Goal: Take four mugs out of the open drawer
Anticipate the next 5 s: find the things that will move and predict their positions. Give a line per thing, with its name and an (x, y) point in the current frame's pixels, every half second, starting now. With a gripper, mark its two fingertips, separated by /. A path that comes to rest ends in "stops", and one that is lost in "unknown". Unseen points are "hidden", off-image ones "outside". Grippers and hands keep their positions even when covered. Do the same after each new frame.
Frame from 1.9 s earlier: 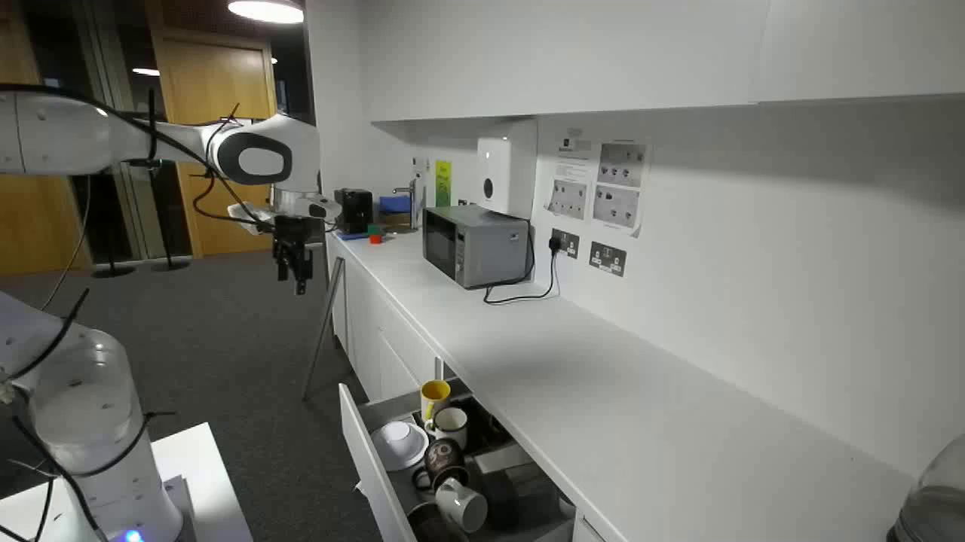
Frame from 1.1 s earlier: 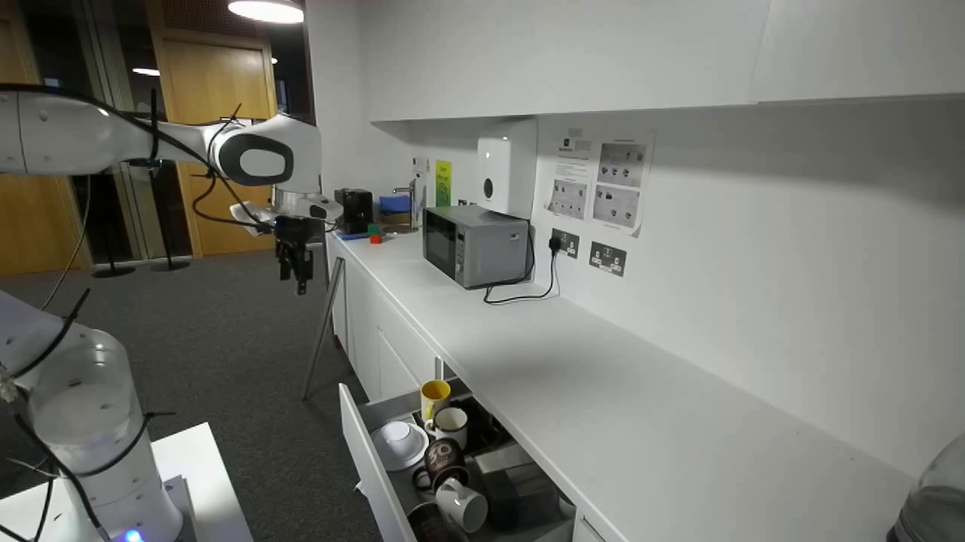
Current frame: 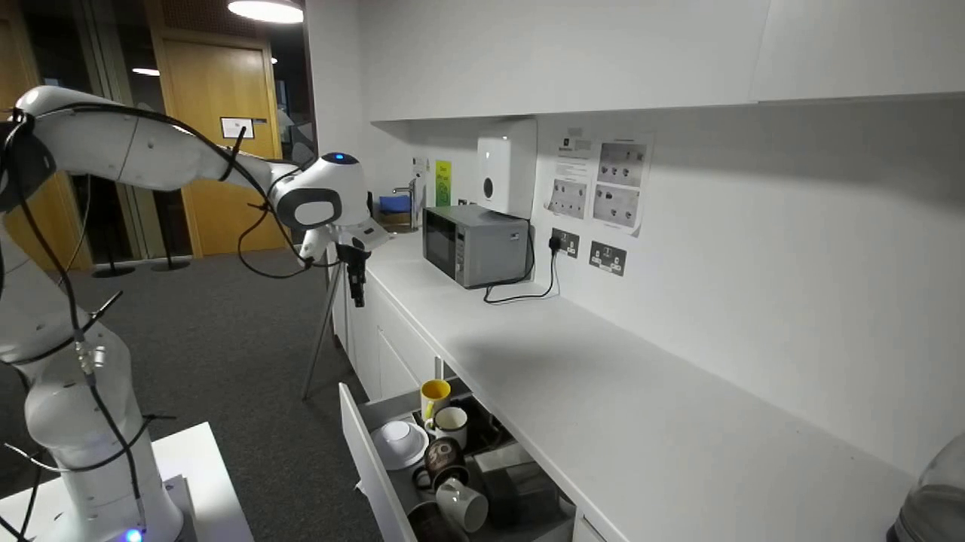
gripper: (362, 306)/(363, 285) (370, 323)/(381, 303) (370, 331)/(387, 312) (376, 334)/(392, 316) (377, 335)/(393, 318) (390, 342)/(404, 324) (403, 353)/(415, 335) (405, 368)/(417, 350) (409, 377)/(420, 360) (417, 388)/(430, 370) (419, 399)/(432, 382)

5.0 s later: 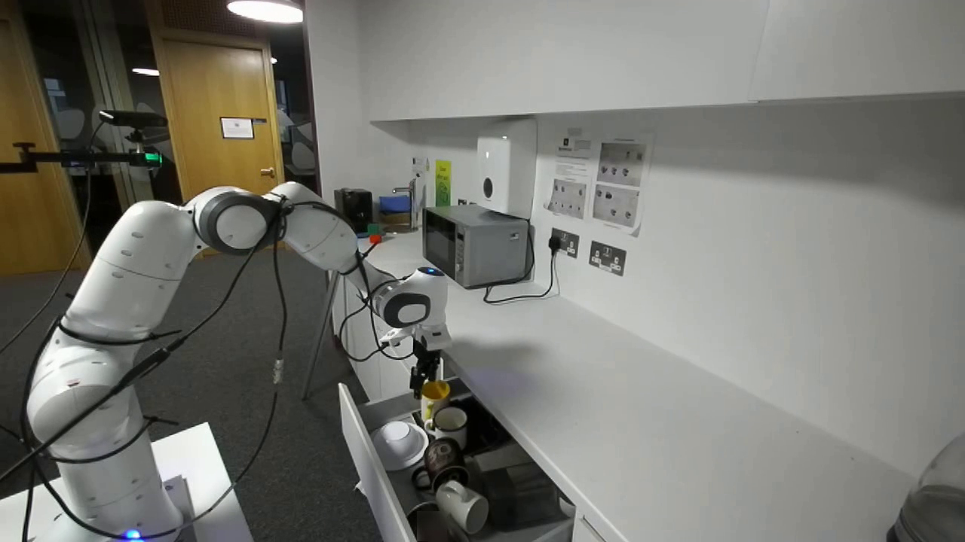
white mug with yellow interior: (436, 400) (436, 400) (436, 400) (436, 400) (436, 399) (436, 396) (431, 391) (421, 387) (425, 367) (430, 348) (431, 322)
gripper: (419, 399)/(432, 382) (416, 406)/(430, 389) (418, 406)/(430, 391) (424, 403)/(428, 397) (429, 398)/(431, 397) (431, 396)/(432, 395) (426, 390)/(427, 388) (414, 386)/(415, 385) (416, 367)/(417, 365) (420, 347)/(421, 345) (425, 320)/(425, 319)

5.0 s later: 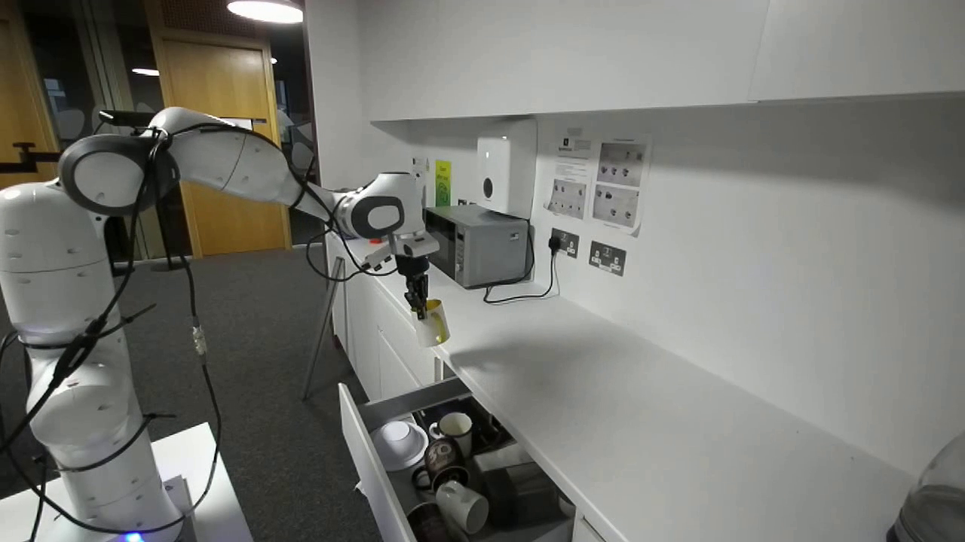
white mug with yellow interior: (431, 322) (438, 311) (446, 305) (456, 307) (460, 314) (460, 318) stops
gripper: (425, 320)/(425, 319) (430, 303)/(431, 302) (445, 298)/(445, 297) (454, 302)/(454, 301) (458, 310)/(458, 309) (457, 313)/(457, 312) (456, 318)/(456, 317) (456, 317)/(456, 312) (459, 312)/(459, 300) (459, 299)/(459, 287) (450, 325)/(452, 312)

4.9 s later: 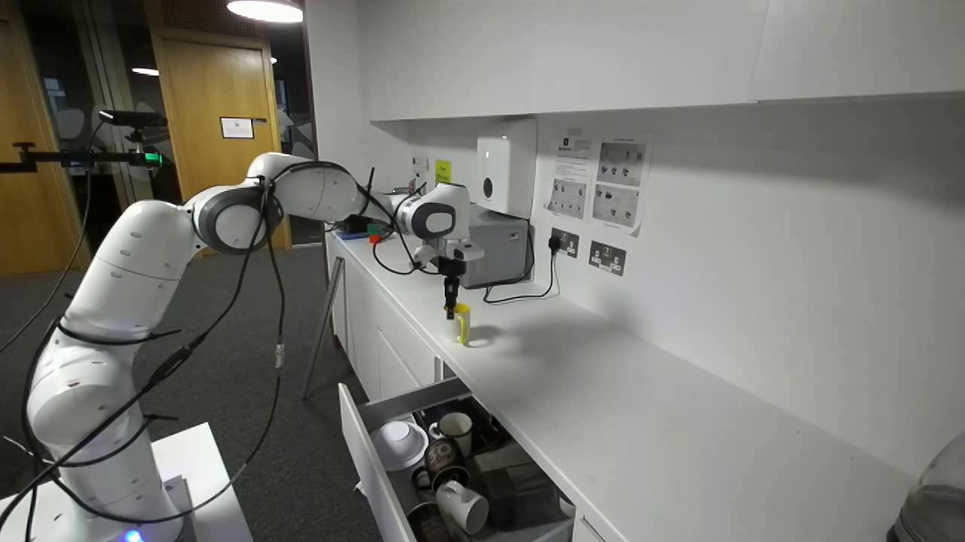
gripper: (452, 320)/(453, 307) (433, 359)/(437, 344) (432, 379)/(433, 360) (426, 398)/(425, 377) (434, 407)/(427, 387) (450, 403)/(435, 385) (453, 407)/(434, 390) (454, 407)/(435, 390) (457, 407)/(437, 390) (456, 418)/(437, 400) (456, 418)/(438, 400)

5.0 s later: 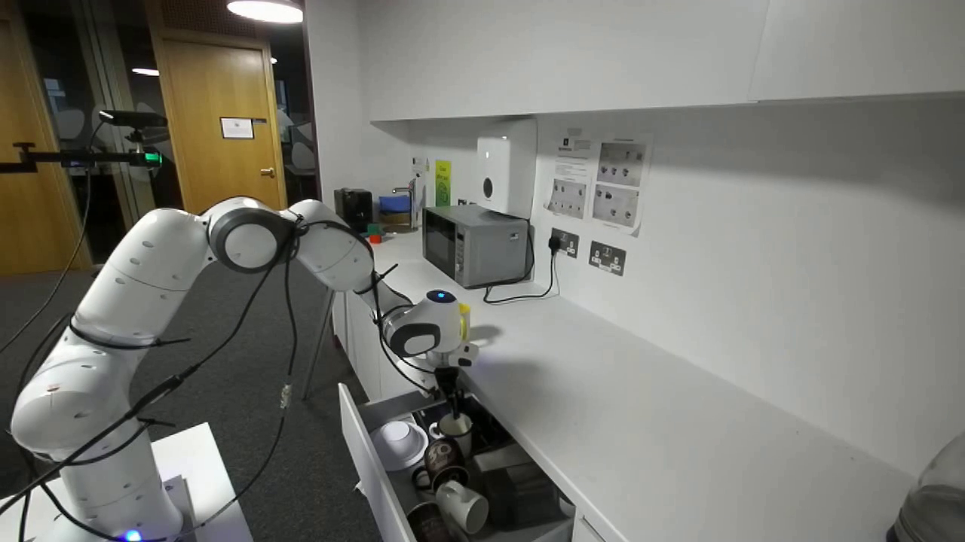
white mug with dark rim: (454, 434) (454, 434) (452, 431) (449, 429) (452, 428) (451, 423) (444, 414) (433, 407) (429, 394) (431, 380) (439, 359)
gripper: (456, 418)/(438, 400) (454, 423)/(437, 405) (448, 422)/(441, 414) (445, 419)/(444, 417) (448, 420)/(446, 419) (449, 412)/(447, 410) (441, 403)/(439, 401) (429, 398)/(428, 396) (424, 384)/(423, 383) (426, 371)/(425, 370) (435, 353)/(434, 352)

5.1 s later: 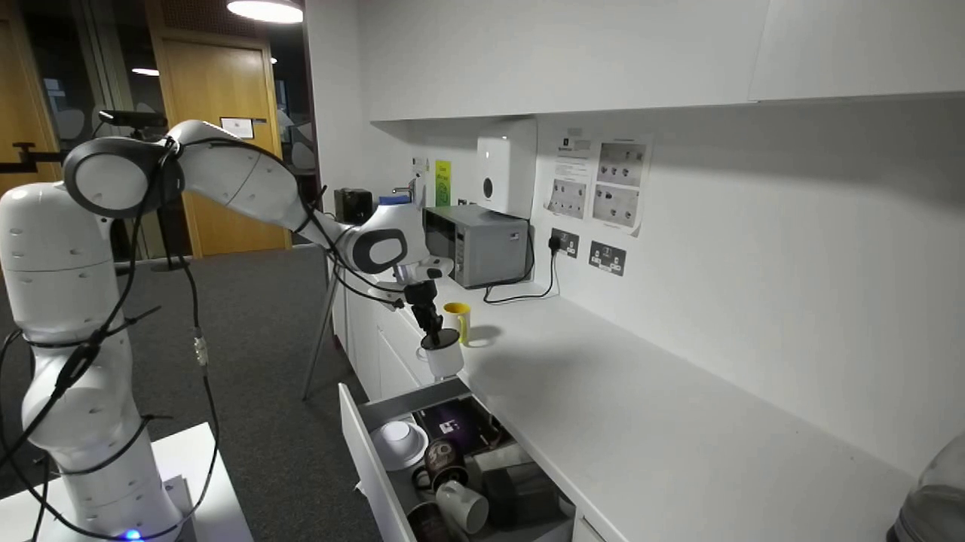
white mug with dark rim: (442, 352) (447, 328) (452, 318) (460, 321) (467, 322) (471, 322) (474, 328) (476, 334) (479, 338) (481, 343) (481, 346)
gripper: (437, 346)/(436, 345) (440, 322)/(439, 322) (446, 313)/(445, 313) (455, 317)/(454, 317) (461, 317)/(460, 317) (464, 316)/(463, 315) (467, 323)/(466, 322) (471, 329)/(469, 328) (473, 332)/(471, 332) (473, 336)/(472, 336) (473, 341)/(471, 340)

